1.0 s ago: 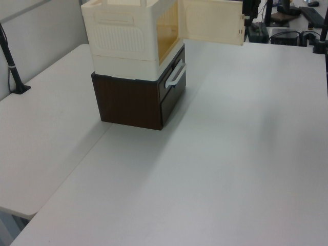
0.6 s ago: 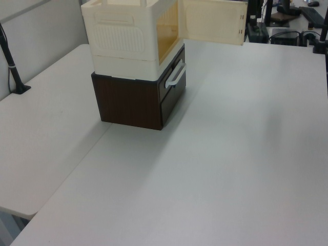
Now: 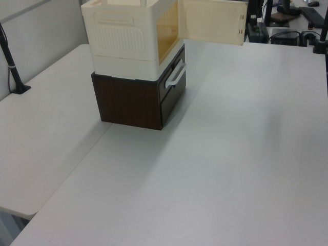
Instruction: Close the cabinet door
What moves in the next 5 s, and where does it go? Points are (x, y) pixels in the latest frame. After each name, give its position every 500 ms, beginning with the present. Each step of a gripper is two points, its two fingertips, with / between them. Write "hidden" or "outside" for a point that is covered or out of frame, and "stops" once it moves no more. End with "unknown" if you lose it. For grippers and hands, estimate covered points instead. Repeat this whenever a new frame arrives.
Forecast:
cream cabinet door: (213, 21) (213, 21) (213, 21) (213, 21) (213, 21) (209, 23) (199, 27) (178, 31) (170, 31) stops
gripper: (259, 18)/(254, 25) (259, 18)/(255, 25) (265, 21)/(267, 24) (261, 13)/(262, 14) (243, 14)/(245, 16) (232, 23)/(234, 24) (211, 26)/(212, 28) (188, 38)/(188, 40) (168, 42)/(167, 44) (186, 41)/(185, 44) (233, 33)/(228, 40)

